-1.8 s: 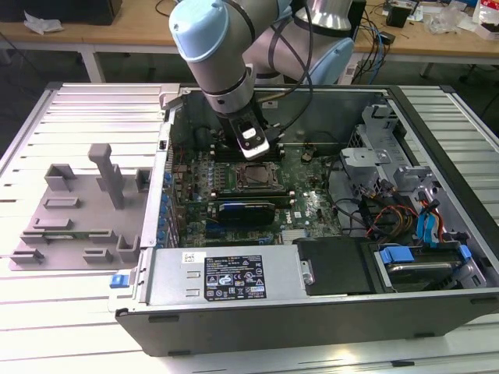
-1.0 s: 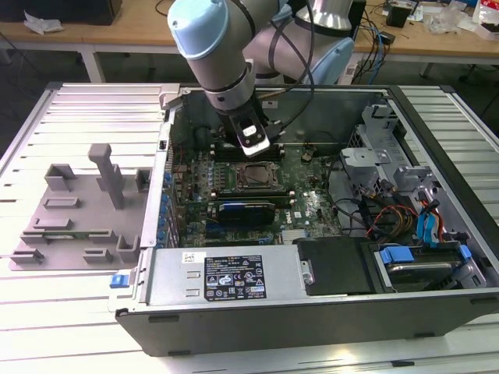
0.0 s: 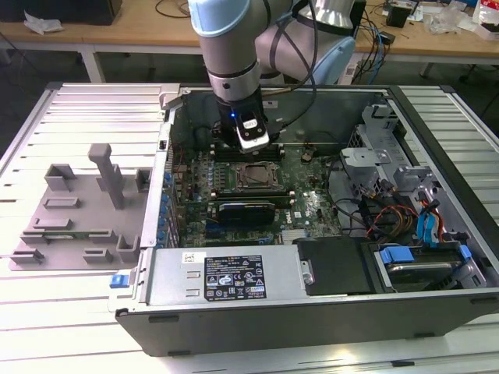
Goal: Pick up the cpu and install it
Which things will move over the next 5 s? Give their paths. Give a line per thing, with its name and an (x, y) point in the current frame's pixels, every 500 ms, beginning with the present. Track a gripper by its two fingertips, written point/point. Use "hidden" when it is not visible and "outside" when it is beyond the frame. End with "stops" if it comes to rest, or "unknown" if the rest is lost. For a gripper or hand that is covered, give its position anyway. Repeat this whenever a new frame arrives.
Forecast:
gripper: (252, 161)/(252, 161) (253, 161)/(252, 161) (249, 165)/(249, 165) (250, 174)/(250, 174) (251, 174)/(251, 174) (258, 175)/(257, 175) (258, 172)/(257, 172) (258, 165)/(258, 165) stops

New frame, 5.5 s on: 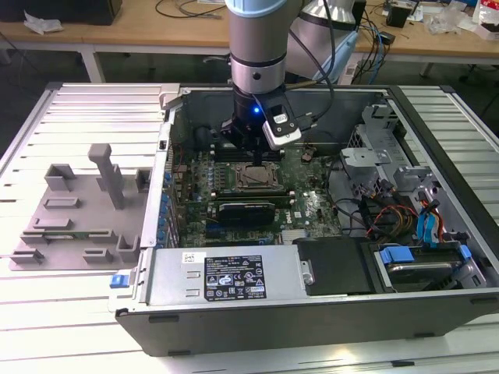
gripper: (258, 164)/(258, 164) (259, 164)/(259, 164) (259, 165)/(259, 165) (260, 170)/(260, 170) (261, 174)/(260, 174) (261, 178)/(261, 178) (261, 179)/(261, 179) (261, 179)/(261, 179) (260, 179)/(260, 179) (254, 181)/(254, 181) (249, 182)/(249, 182)

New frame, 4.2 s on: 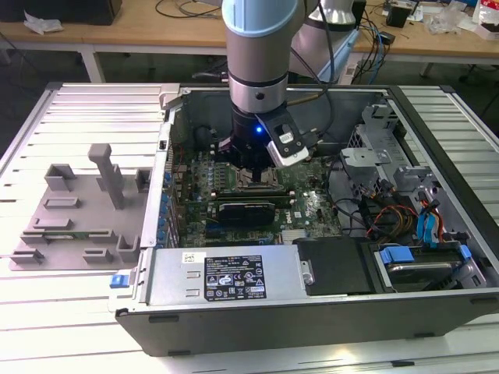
gripper: (258, 180)/(258, 180) (253, 181)/(253, 181) (248, 183)/(247, 183) (248, 183)/(247, 183) (248, 183)/(247, 183) (247, 183)/(247, 183) (243, 185)/(243, 185) stops

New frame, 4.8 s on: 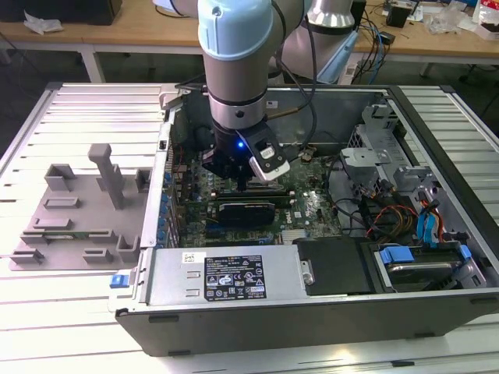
gripper: (243, 188)/(243, 188) (243, 188)/(243, 188) (242, 188)/(242, 188) (240, 189)/(239, 189) (239, 189)/(239, 189) (239, 189)/(238, 189) (233, 187)/(232, 187) (233, 186)/(232, 186) (233, 174)/(232, 174) (240, 172)/(240, 172) (247, 171)/(247, 171)

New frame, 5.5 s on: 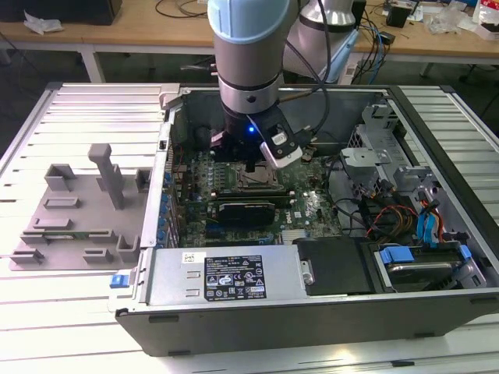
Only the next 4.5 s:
gripper: (252, 170)/(251, 170) (253, 174)/(253, 174) (252, 179)/(252, 179) (248, 182)/(247, 182) (244, 184)/(243, 184) (242, 185)/(242, 185) (242, 187)/(241, 188) (241, 190)/(240, 190) (238, 190)/(237, 190) (236, 189)/(235, 189)

